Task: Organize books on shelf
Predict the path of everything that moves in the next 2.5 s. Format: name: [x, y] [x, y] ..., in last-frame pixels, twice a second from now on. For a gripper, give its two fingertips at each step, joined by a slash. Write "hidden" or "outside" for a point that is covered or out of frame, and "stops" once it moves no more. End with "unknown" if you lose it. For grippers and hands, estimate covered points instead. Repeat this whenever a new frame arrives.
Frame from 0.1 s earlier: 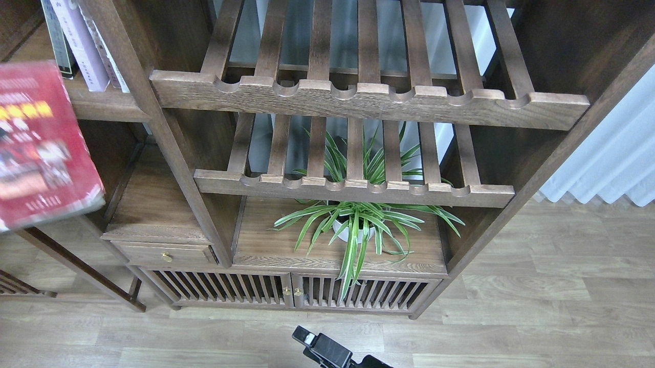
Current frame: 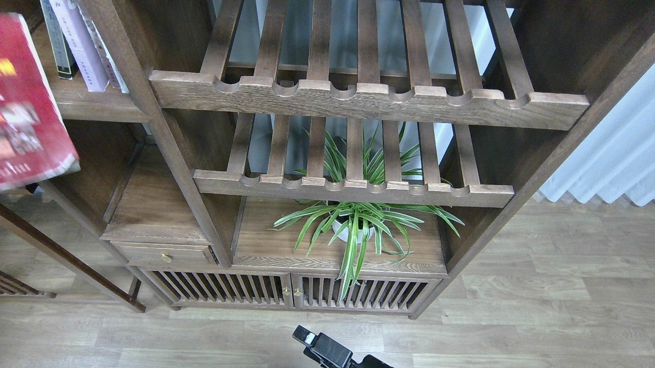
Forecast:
red book: [18, 104] [18, 69] [18, 33] [21, 26] [24, 40] [23, 41]
robot's left gripper: outside outside outside outside outside [9, 90]/[52, 122]
robot's right gripper: [316, 318]/[289, 360] [317, 321]/[290, 362] [318, 321]/[291, 362] [318, 321]/[291, 362] [319, 318]/[291, 359] [333, 283]/[303, 319]

